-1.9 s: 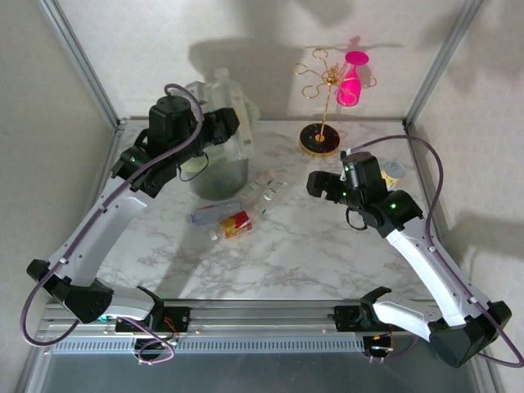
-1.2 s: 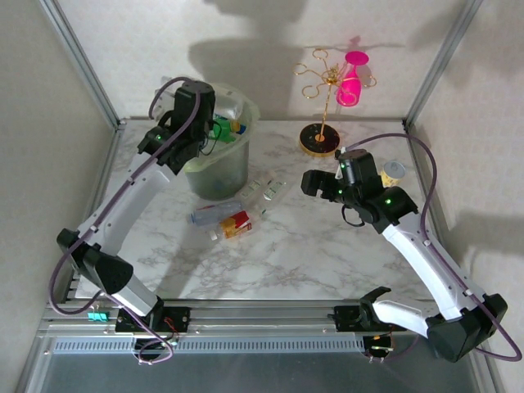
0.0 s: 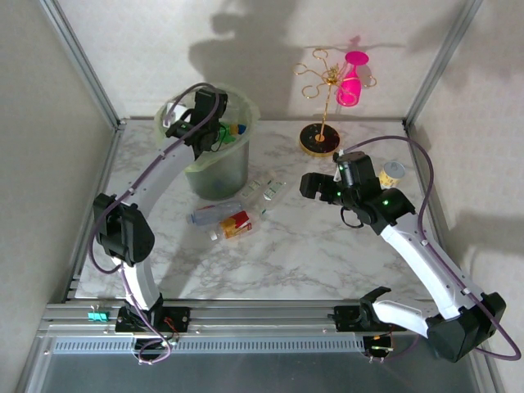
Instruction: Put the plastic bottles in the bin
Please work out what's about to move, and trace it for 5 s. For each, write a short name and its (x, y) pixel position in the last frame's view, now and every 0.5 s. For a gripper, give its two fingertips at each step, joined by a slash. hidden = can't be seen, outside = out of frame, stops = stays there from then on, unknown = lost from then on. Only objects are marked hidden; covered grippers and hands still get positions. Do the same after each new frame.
clear bottle with green neck label: (272, 194) (272, 194) (272, 194) (272, 194) (272, 194) (272, 194) (272, 198) (273, 201) (275, 198) (278, 170) (255, 129)
robot's left gripper: (201, 124)/(204, 99) (187, 103)/(194, 73) (205, 117)/(236, 110) (222, 174)/(255, 184) (258, 186)/(281, 195) (261, 179)/(281, 186) (271, 185)/(289, 192) (275, 193)/(294, 201) (278, 198)/(293, 205) (283, 189)/(295, 195) (256, 114)/(270, 113)
robot's right gripper: (306, 183)/(334, 188) (304, 181)/(333, 186) (304, 181)/(332, 185) (304, 181)/(332, 186) (316, 183)/(345, 189) (323, 191)/(353, 198) (324, 193)/(354, 200) (323, 195)/(353, 201) (323, 197)/(353, 203) (325, 188)/(356, 194) (313, 162)/(342, 167)

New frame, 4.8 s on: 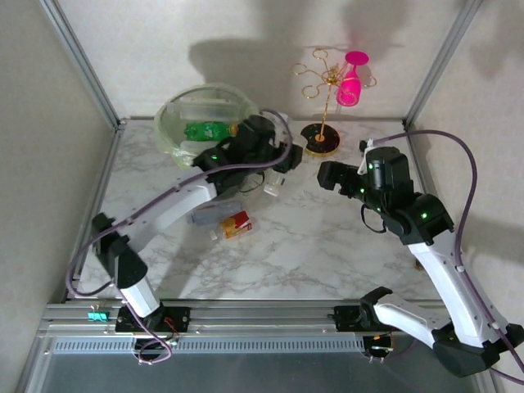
clear bottle with green neck label: (279, 153) (223, 117) (193, 117) (195, 123) (194, 124) (178, 131) stops
clear bottle with cream label: (255, 188) (255, 188) (255, 188) (255, 188) (255, 188) (255, 188) (255, 188) (255, 188) (255, 188) (260, 191) (270, 186)
robot's left gripper: (284, 147)/(299, 151) (202, 94)/(212, 83) (178, 115)/(178, 98) (183, 125)/(183, 109) (187, 130)/(188, 106) (157, 116)/(159, 86) (184, 116)/(195, 96) (156, 125)/(170, 115) (153, 153)/(168, 146) (152, 164)/(169, 157) (159, 158)/(175, 152)
robot's right gripper: (325, 168)/(355, 175) (283, 153)/(313, 150) (274, 159)/(302, 154) (277, 164)/(306, 160) (280, 168)/(309, 163) (288, 161)/(316, 163) (281, 161)/(307, 168) (266, 169)/(287, 186) (250, 177)/(267, 196) (252, 186)/(266, 201) (267, 192)/(279, 204)

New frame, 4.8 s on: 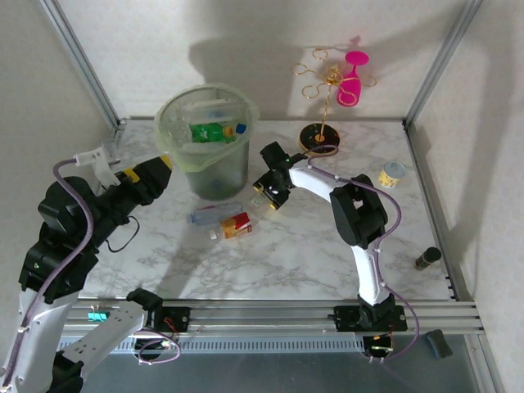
clear bottle with cream label: (266, 194) (275, 173) (275, 157) (277, 149) (276, 141) (241, 99) (227, 111) (214, 123) (205, 131) stops
robot's left gripper: (152, 162)/(168, 156) (185, 158)/(203, 150) (238, 170)/(265, 170) (263, 165)/(281, 168) (269, 161)/(282, 163) (239, 120)/(252, 116) (208, 105)/(218, 95) (216, 129)/(223, 113) (215, 134)/(218, 114) (214, 129)/(221, 101) (178, 99)/(191, 81)
robot's right gripper: (260, 191)/(271, 204) (268, 169)/(281, 180) (260, 152)/(274, 159) (263, 153)/(275, 159) (264, 148)/(282, 157) (299, 122)/(320, 129) (301, 139)/(325, 145) (307, 145)/(331, 152) (304, 147)/(329, 154) (301, 150)/(327, 156) (298, 148)/(324, 154)

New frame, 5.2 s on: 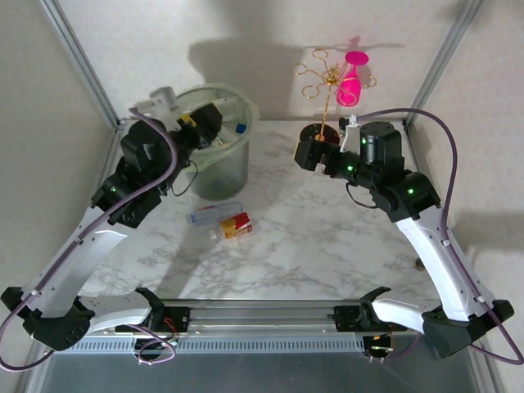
bottle with red and gold label: (232, 226) (232, 226) (232, 226) (234, 228) (238, 233) (242, 238) (246, 236) (244, 180) (237, 117) (224, 115) (228, 121)
robot's left gripper: (196, 113)/(215, 105) (230, 192)/(254, 201) (225, 212)/(248, 225) (228, 219)/(252, 233) (232, 226)/(255, 240) (233, 232)/(256, 247) (238, 235)/(249, 242) (255, 205)/(266, 212) (220, 108)/(235, 104) (213, 107)/(226, 100) (213, 124)/(222, 110)
robot's right gripper: (297, 150)/(323, 155) (303, 158)/(330, 163) (303, 167)/(330, 172) (301, 168)/(327, 173) (301, 168)/(327, 173) (301, 170)/(327, 175) (301, 171)/(328, 176) (304, 162)/(331, 167) (303, 152)/(330, 157) (301, 152)/(328, 157) (299, 156)/(325, 162)

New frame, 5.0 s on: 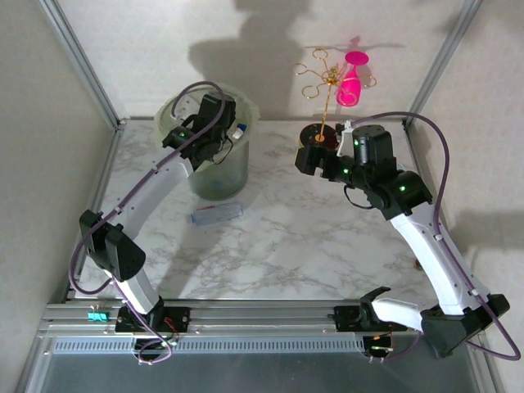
blue-tinted water bottle: (215, 214) (215, 214) (215, 214) (215, 214) (215, 214) (215, 214) (215, 214) (215, 214) (215, 210) (214, 206) (207, 187)
robot's left gripper: (213, 125)/(222, 110) (197, 116)/(207, 92) (231, 94)/(242, 86) (234, 111)/(247, 104) (203, 141)/(217, 133) (182, 190)/(191, 173) (193, 226)/(196, 200) (200, 227)/(201, 203) (198, 213)/(199, 194) (199, 207)/(201, 195) (186, 193)/(190, 181)
robot's right gripper: (299, 156)/(325, 162) (298, 157)/(325, 162) (297, 157)/(323, 162) (297, 158)/(322, 163) (297, 161)/(322, 166) (288, 178)/(312, 181) (290, 181)/(314, 184) (292, 183)/(318, 187) (294, 182)/(319, 186) (295, 179)/(321, 184) (296, 179)/(323, 183)

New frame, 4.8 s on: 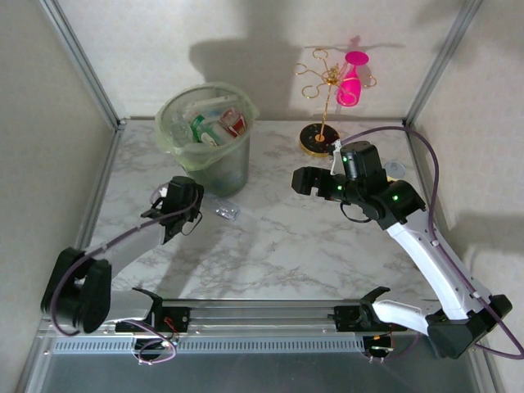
blue-tinted water bottle: (213, 204) (198, 162) (195, 119) (201, 128) (199, 132) (201, 132) (205, 135) stops
robot's left gripper: (194, 202)/(197, 190) (173, 161)/(177, 150) (168, 96)/(175, 85) (180, 123)/(185, 111) (159, 123)/(169, 98) (185, 107)/(195, 99) (198, 117)/(208, 111) (192, 121)/(206, 114) (166, 110)/(196, 98) (151, 162)/(186, 163) (128, 223)/(157, 210)
robot's right gripper: (295, 179)/(322, 184) (291, 177)/(317, 181) (287, 172)/(313, 176) (292, 172)/(319, 176) (292, 173)/(319, 177) (292, 175)/(318, 178) (292, 175)/(318, 178) (292, 173)/(318, 177) (302, 152)/(332, 151) (321, 170)/(355, 157) (322, 203)/(351, 196)

